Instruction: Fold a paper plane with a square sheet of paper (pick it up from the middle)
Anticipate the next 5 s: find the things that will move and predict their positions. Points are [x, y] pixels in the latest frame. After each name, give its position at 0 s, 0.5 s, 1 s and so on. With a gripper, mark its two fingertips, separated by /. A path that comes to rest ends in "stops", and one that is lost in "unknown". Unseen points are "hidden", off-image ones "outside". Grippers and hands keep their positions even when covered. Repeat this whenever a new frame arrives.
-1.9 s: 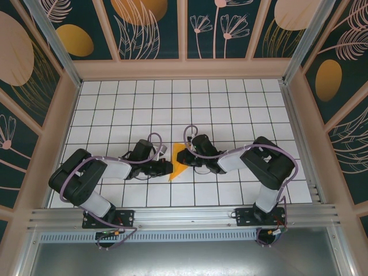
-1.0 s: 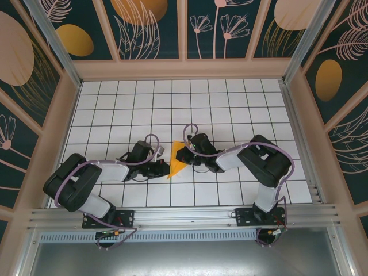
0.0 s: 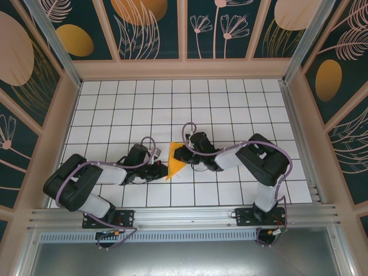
robot's right gripper: [174, 154]/[175, 155] [172, 155]/[174, 156] [171, 154]/[173, 155] [171, 153]/[173, 154] [170, 154]/[172, 154] [177, 150]/[178, 150] [177, 154]/[177, 154] [181, 157]/[181, 157] [182, 157]/[182, 157] [184, 146]/[184, 147] [175, 158]/[175, 158]

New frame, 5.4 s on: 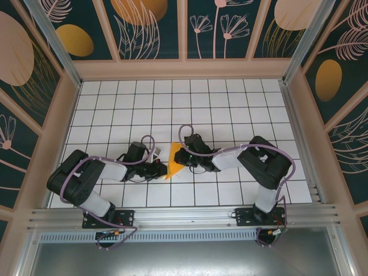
robot's right gripper: [175, 158]/[176, 158] [170, 154]/[171, 155] [171, 155]/[172, 155] [173, 157]/[174, 157] [172, 155]/[174, 155] [182, 155]/[183, 156] [182, 157]/[182, 157] [182, 157]/[182, 157] [174, 152]/[174, 152] [169, 155]/[169, 155] [169, 156]/[170, 156]

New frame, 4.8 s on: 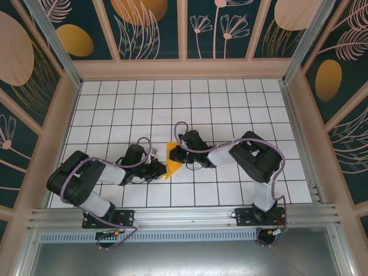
robot's left gripper: [169, 172]/[169, 172] [169, 172]/[169, 172] [166, 173]/[166, 173] [165, 173]/[166, 173] [164, 174]/[164, 174] [163, 173]/[163, 173] [159, 164]/[160, 164] [167, 168]/[167, 168] [164, 170]/[164, 170] [162, 172]/[162, 172] [162, 168]/[162, 168]

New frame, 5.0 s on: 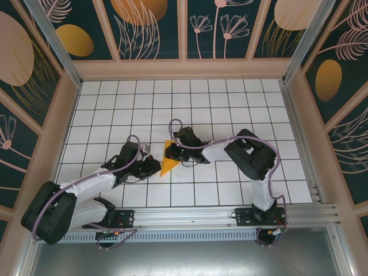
robot's right gripper: [166, 155]/[166, 155] [166, 155]/[166, 155] [166, 155]/[166, 155] [166, 155]/[166, 155] [166, 155]/[166, 155] [167, 153]/[167, 153] [168, 150]/[169, 150] [170, 152]/[170, 152] [183, 135]/[183, 135] [173, 136]/[173, 136] [172, 150]/[172, 150]

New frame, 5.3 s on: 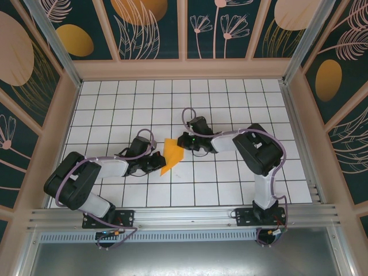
orange folded paper: [173, 154] [171, 155] [170, 156] [169, 157] [169, 157] [168, 157] [167, 156] [184, 148] [190, 150] [185, 153] [184, 152]
robot's left gripper: [165, 164]/[165, 164] [165, 164]/[165, 164] [162, 167]/[162, 167] [160, 160]/[162, 159] [160, 161]/[161, 160] [160, 161]/[161, 160] [160, 161]/[161, 160] [150, 150]/[154, 148] [130, 150]/[136, 146] [129, 152]/[135, 148] [148, 154]/[154, 151]
robot's right gripper: [179, 143]/[179, 143] [187, 135]/[188, 135] [180, 154]/[187, 157] [176, 157]/[182, 161] [173, 156]/[178, 160] [169, 152]/[174, 157] [167, 151]/[168, 152] [180, 134]/[180, 134] [197, 144]/[197, 144] [170, 152]/[186, 147] [197, 153]/[203, 154]

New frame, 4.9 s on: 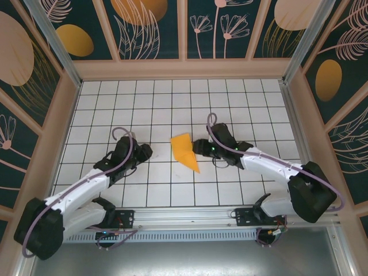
robot's left gripper: [143, 152]/[149, 149] [158, 156]/[163, 154] [166, 154]/[171, 151] [174, 151]/[179, 147] [178, 151]/[183, 146] [182, 147]/[183, 146] [181, 145]/[181, 145] [181, 145]/[181, 145] [181, 145]/[181, 145] [178, 146]/[180, 144] [167, 143]/[176, 137]
robot's right gripper: [194, 146]/[202, 148] [189, 155]/[189, 155] [194, 160]/[195, 160] [195, 159]/[195, 159] [194, 159]/[194, 159] [194, 159]/[195, 159] [188, 153]/[195, 152] [184, 162]/[189, 157] [187, 160]/[189, 158] [188, 159]/[188, 159] [184, 159]/[184, 159]

